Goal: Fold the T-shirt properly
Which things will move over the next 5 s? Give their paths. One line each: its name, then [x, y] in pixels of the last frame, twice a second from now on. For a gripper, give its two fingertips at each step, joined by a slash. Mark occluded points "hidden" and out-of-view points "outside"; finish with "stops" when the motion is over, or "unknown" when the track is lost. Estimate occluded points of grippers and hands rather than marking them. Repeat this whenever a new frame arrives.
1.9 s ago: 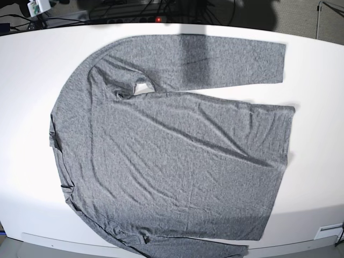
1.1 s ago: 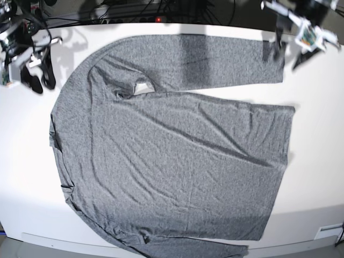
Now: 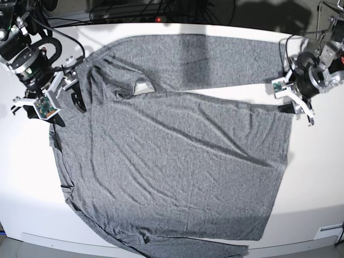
grey long-sleeved T-shirt: [171, 144] [171, 144] [171, 144] [171, 144] [171, 144] [171, 144] [171, 144] [172, 145] [171, 144] [171, 149] [171, 155]
robot's left gripper: [281, 111]/[278, 98] [285, 115]/[281, 102] [280, 106]/[280, 106] [280, 106]/[280, 106] [280, 106]/[280, 106] [280, 106]/[280, 106] [280, 106]/[280, 106] [280, 106]/[280, 106] [281, 110]/[281, 110] [283, 129]/[283, 129] [285, 152]/[284, 152]
robot's right gripper: [87, 110]/[69, 125] [91, 110]/[73, 125] [72, 76]/[58, 93] [76, 50]/[68, 69] [78, 49]/[73, 67] [79, 55]/[74, 71] [93, 49]/[92, 62] [87, 53]/[87, 53] [90, 62]/[89, 62] [85, 92]/[84, 93] [96, 126]/[96, 126]

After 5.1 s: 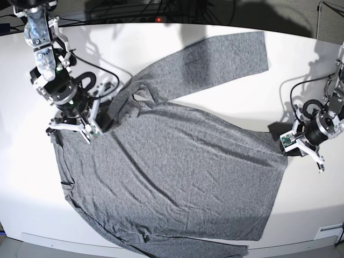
grey long-sleeved T-shirt: [171, 156] [172, 164] [170, 170] [168, 171] stops
robot's left gripper: [285, 153]/[285, 152] [294, 162]/[294, 161] [274, 170]/[274, 170] [275, 182]/[275, 182] [263, 180]/[263, 180] [269, 182]/[269, 182] [268, 185]/[267, 185] [276, 195]/[270, 189] [282, 194]/[275, 189] [270, 171]/[263, 164] [232, 96]/[223, 88]
robot's right gripper: [101, 131]/[100, 131] [95, 151]/[94, 152] [72, 166]/[71, 166] [70, 167]/[69, 168] [74, 169]/[74, 169] [75, 170]/[75, 170] [75, 174]/[74, 174] [81, 176]/[69, 179] [86, 192]/[74, 196] [71, 179]/[60, 183] [69, 179]/[58, 182]

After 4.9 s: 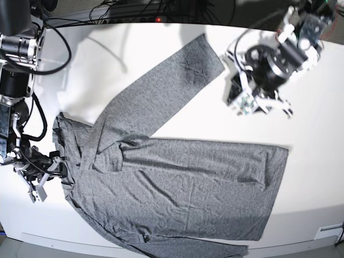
grey long-sleeved T-shirt: [167, 170] [167, 170] [167, 170] [167, 170] [167, 172] [167, 173] [167, 173] [167, 174] [168, 184] [169, 189] [169, 190]
robot's left gripper: [237, 112]/[229, 104] [210, 54]/[202, 46] [183, 42]/[175, 32] [188, 38]/[182, 30] [199, 63]/[198, 63] [205, 78]/[204, 77] [202, 69]/[198, 62] [201, 79]/[201, 79] [201, 147]/[201, 146] [225, 180]/[225, 180] [234, 202]/[233, 202]
robot's right gripper: [69, 179]/[58, 182] [69, 179]/[58, 182] [69, 180]/[57, 183] [69, 180]/[58, 183] [79, 174]/[68, 179] [85, 171]/[74, 176] [85, 171]/[74, 176] [88, 172]/[78, 177] [86, 169]/[76, 174] stops

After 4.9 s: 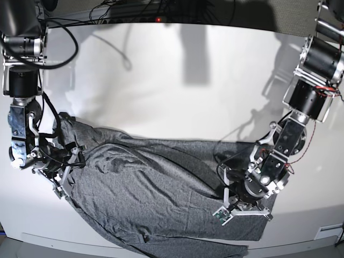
grey long-sleeved T-shirt: [169, 190] [169, 190] [169, 190] [169, 190] [169, 190] [169, 190] [169, 190] [172, 180] [175, 165] [171, 144] [172, 142]
robot's left gripper: [231, 203]/[231, 202] [247, 196]/[246, 195] [242, 200]/[242, 200] [245, 206]/[245, 205] [254, 211]/[248, 206] [245, 172]/[239, 168] [243, 162]/[237, 157] [252, 145]/[246, 141] [260, 115]/[254, 110] [258, 91]/[253, 86] [259, 90]/[254, 85]
robot's right gripper: [87, 168]/[76, 173] [94, 168]/[83, 173] [95, 168]/[85, 173] [95, 168]/[85, 173] [96, 171]/[85, 175] [98, 149]/[87, 152] [99, 140]/[88, 142] [91, 121]/[81, 123] [94, 96]/[85, 99] [83, 61]/[73, 65] [76, 77]/[65, 84]

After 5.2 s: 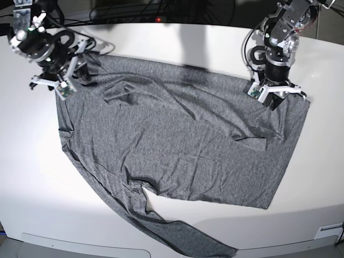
grey long-sleeved T-shirt: [172, 141] [172, 139] [173, 139] [173, 139] [173, 139] [173, 139] [173, 139] [173, 139] [173, 139] [173, 138] [173, 134]
robot's left gripper: [259, 90]/[254, 85] [257, 88]/[251, 83] [256, 88]/[251, 82] [256, 88]/[251, 82] [256, 88]/[251, 82] [256, 88]/[251, 82] [256, 88]/[251, 82] [256, 88]/[251, 82] [256, 87]/[250, 82] [255, 84]/[250, 78] [254, 72]/[248, 67]
robot's right gripper: [90, 81]/[80, 90] [134, 77]/[128, 89] [129, 77]/[125, 84] [129, 94]/[128, 95] [119, 124]/[118, 125] [104, 130]/[103, 131] [91, 135]/[88, 136] [93, 135]/[85, 138] [120, 99]/[111, 102] [98, 76]/[90, 78] [100, 68]/[91, 70]

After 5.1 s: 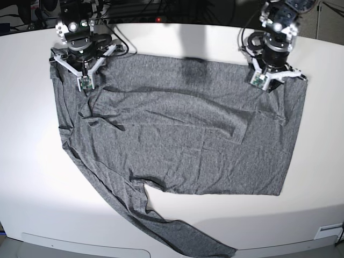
grey long-sleeved T-shirt: [174, 133] [174, 128] [174, 123] [174, 119] [173, 114] [172, 110] [171, 109] stops
robot's left gripper: [253, 73]/[248, 68] [253, 67]/[246, 64] [263, 61]/[257, 58] [264, 51]/[257, 48] [265, 46]/[258, 42] [265, 40]/[258, 37] [265, 40]/[258, 36] [266, 39]/[259, 35] [266, 42]/[260, 38] [268, 42]/[261, 38] [281, 54]/[274, 50]
robot's right gripper: [100, 68]/[91, 70] [106, 65]/[97, 67] [102, 51]/[95, 55] [98, 50]/[90, 54] [92, 47]/[85, 51] [91, 44]/[83, 48] [84, 46]/[77, 50] [84, 53]/[76, 57] [86, 52]/[78, 56] [88, 58]/[80, 63] [89, 64]/[81, 69]

